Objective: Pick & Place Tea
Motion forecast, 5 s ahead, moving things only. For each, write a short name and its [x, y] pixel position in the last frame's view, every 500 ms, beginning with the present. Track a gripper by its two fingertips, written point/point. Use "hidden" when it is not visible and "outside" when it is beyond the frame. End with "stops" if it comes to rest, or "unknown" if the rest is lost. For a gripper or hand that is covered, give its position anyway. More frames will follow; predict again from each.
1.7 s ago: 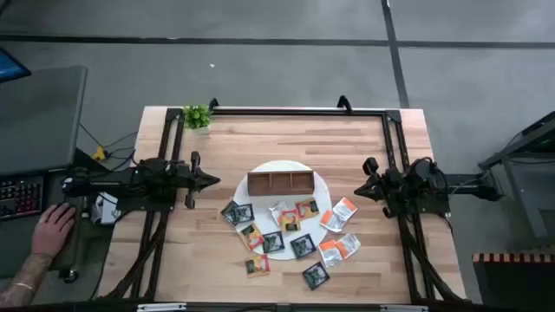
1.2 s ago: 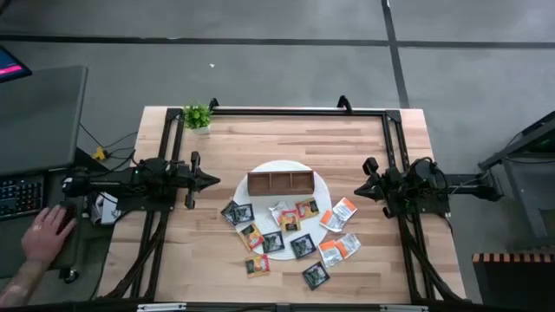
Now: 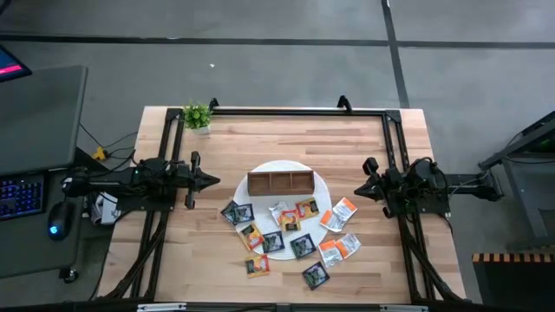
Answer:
robot's right gripper: [355, 193]/[355, 192] [355, 193]/[355, 192] [355, 193]/[355, 192] [355, 193]/[355, 192] [353, 183]/[353, 181] [347, 193]/[346, 183] [351, 203]/[351, 191] [357, 224]/[354, 211] [347, 226]/[345, 213] [342, 227]/[340, 215] [341, 222]/[340, 214]

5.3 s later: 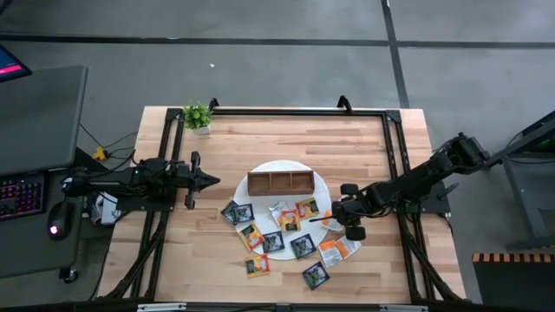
orange and white tea packet: [345, 209] [345, 207] [343, 204] [340, 201] [339, 197] [331, 186] [320, 184] [308, 191] [302, 178] [304, 149] [300, 176]
robot's right gripper: [341, 220]/[340, 214] [340, 219]/[340, 213] [335, 213]/[336, 202] [337, 212]/[337, 208] [338, 207]/[339, 206] [334, 194]/[334, 194] [313, 195]/[313, 195] [311, 195]/[311, 195] [305, 179]/[305, 179] [301, 155]/[301, 155] [301, 181]/[301, 181]

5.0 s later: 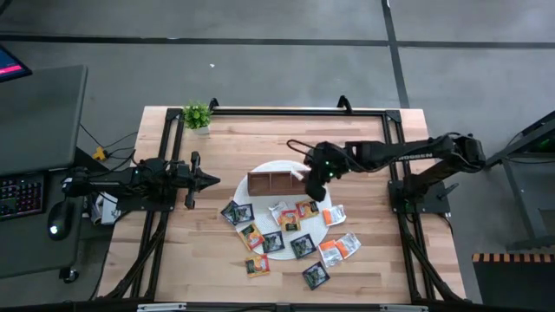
robot's right gripper: [301, 181]/[301, 181] [304, 186]/[304, 186] [303, 183]/[303, 183] [304, 183]/[304, 183] [304, 174]/[304, 174] [309, 165]/[309, 165] stops

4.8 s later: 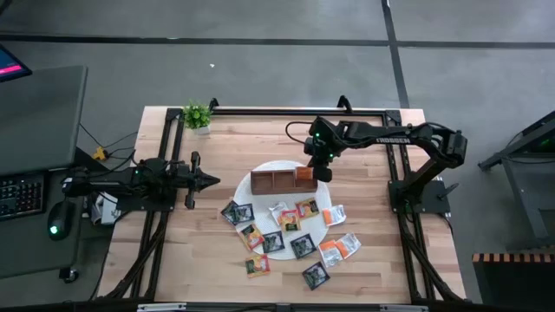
robot's right gripper: [307, 167]/[307, 166] [308, 166]/[308, 160] [323, 161]/[327, 153] [348, 199]/[354, 195] [345, 210]/[352, 208] [341, 212]/[348, 209] [338, 212]/[344, 210] [336, 213]/[342, 210] [337, 215]/[341, 213] [340, 214]/[340, 213] [338, 209]/[338, 209]

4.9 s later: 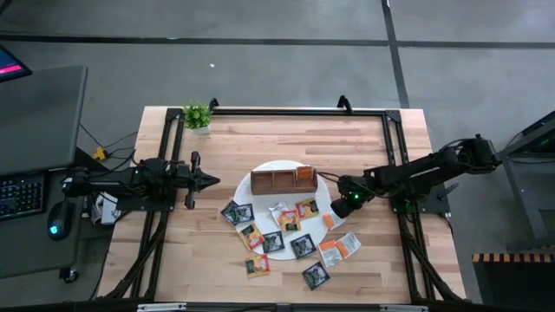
orange and white tea packet: [335, 218] [333, 200] [331, 181] [320, 177] [308, 175] [305, 176] [303, 180] stops
robot's right gripper: [339, 211]/[339, 211] [337, 196]/[337, 196] [336, 171]/[336, 171] [320, 159]/[320, 159] [307, 158]/[307, 158] [304, 162]/[304, 162] [302, 168]/[302, 168] stops

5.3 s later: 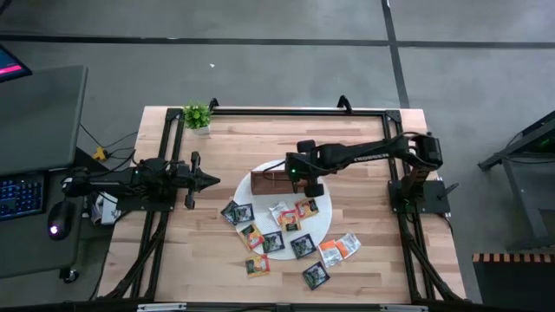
robot's right gripper: [302, 171]/[302, 171] [301, 167]/[301, 167] [300, 169]/[300, 169] [301, 168]/[301, 161] [304, 164]/[305, 155] [334, 178]/[337, 170] [356, 215]/[360, 208] [359, 234]/[363, 228] [354, 234]/[358, 229] [351, 239]/[355, 233] [348, 241]/[352, 236]

